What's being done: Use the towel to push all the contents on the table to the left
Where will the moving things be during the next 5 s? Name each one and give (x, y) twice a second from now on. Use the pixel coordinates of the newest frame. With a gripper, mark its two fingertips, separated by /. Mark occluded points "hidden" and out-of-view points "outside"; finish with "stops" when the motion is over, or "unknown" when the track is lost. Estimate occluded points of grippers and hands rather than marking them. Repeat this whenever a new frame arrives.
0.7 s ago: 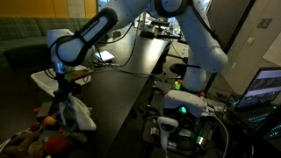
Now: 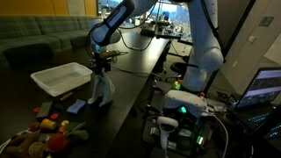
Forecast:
white towel: (102, 90) (106, 89) (106, 90) (96, 94) (77, 100) (56, 107) (42, 103) (51, 89) (60, 74) (69, 77) (65, 80)
blue sponge: (76, 107) (76, 107) (76, 107) (75, 108) (67, 113) (54, 118) (37, 122) (26, 128) (16, 135) (9, 139) (9, 139)
dark grey block: (45, 111) (45, 111) (45, 111) (45, 111) (44, 112) (39, 114) (32, 116) (33, 116) stops
small yellow tub: (48, 124) (48, 124) (49, 124) (50, 123) (49, 124) (46, 126) (43, 129) (44, 128) (46, 126) (47, 124) (45, 126)
orange ring: (54, 116) (54, 116) (54, 116) (54, 116) (53, 117) (50, 118) hidden hidden hidden (43, 121) (43, 121)
orange ring: (37, 110) (37, 110) (37, 110) (37, 110) (37, 110) (37, 111) hidden hidden hidden (30, 111) (30, 111)
gripper: (104, 77)/(103, 78) (109, 74)/(108, 75) (99, 89)/(98, 90) (86, 96)/(84, 96) (64, 100)/(62, 101) (39, 109)/(37, 110) (15, 91)/(13, 92) (20, 51)/(18, 51) (48, 40)/(47, 39) (67, 53)/(62, 53) (78, 48)/(66, 50)

